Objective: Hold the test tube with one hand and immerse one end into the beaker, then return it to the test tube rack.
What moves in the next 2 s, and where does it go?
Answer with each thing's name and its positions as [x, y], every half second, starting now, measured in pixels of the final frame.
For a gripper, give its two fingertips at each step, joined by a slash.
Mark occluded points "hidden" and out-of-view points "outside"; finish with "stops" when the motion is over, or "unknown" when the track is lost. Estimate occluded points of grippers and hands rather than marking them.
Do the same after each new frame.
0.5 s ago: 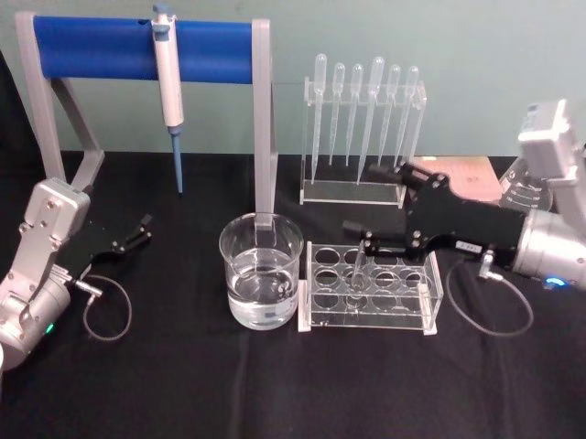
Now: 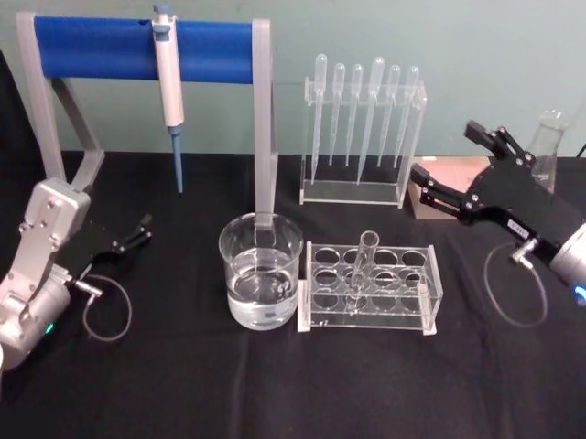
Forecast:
robot's right gripper: [417, 177]/[469, 137] [428, 213]/[480, 188] [425, 222]/[477, 197] stops

